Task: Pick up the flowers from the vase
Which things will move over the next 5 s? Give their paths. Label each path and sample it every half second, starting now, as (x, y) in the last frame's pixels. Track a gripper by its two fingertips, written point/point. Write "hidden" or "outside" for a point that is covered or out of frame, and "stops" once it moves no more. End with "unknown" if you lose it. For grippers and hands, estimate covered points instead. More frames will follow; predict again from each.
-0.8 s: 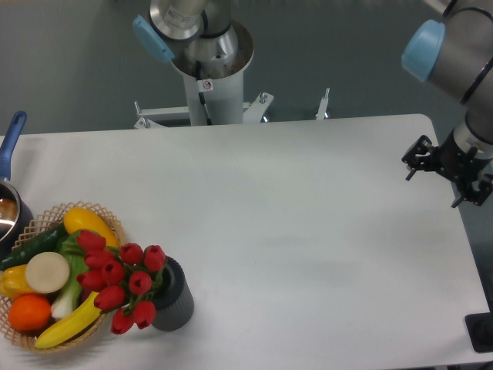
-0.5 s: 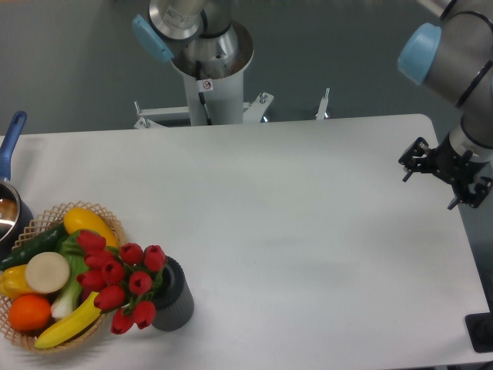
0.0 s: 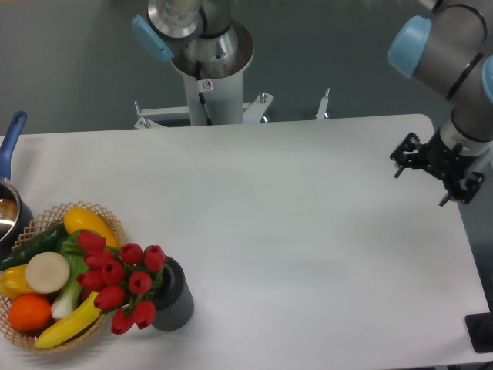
gripper: (442, 200)/(400, 175) (403, 205)/(359, 189) (337, 219)/(290, 196) (256, 233)/(214, 200) (194, 246)/(160, 208) (186, 246)/(153, 206) (175, 247)/(144, 206) (168, 256)/(140, 215) (178, 285)/(149, 243) (174, 289)/(145, 246) (154, 291)/(132, 256)

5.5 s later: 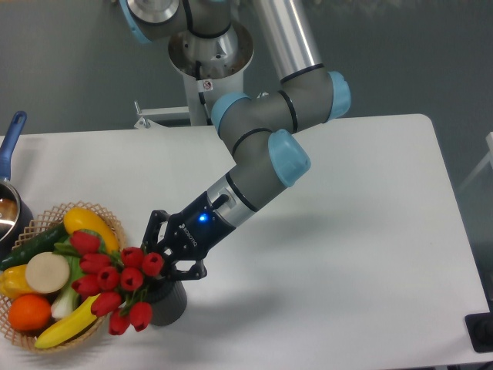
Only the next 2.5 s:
bunch of red tulips: (121, 284) (125, 277) (130, 262) (143, 235) (164, 220) (186, 205)
gripper: (141, 277)/(139, 274) (145, 275)/(144, 274) (149, 254)/(148, 252) (158, 235)/(156, 233) (167, 223)/(166, 221) (189, 214)/(187, 211)

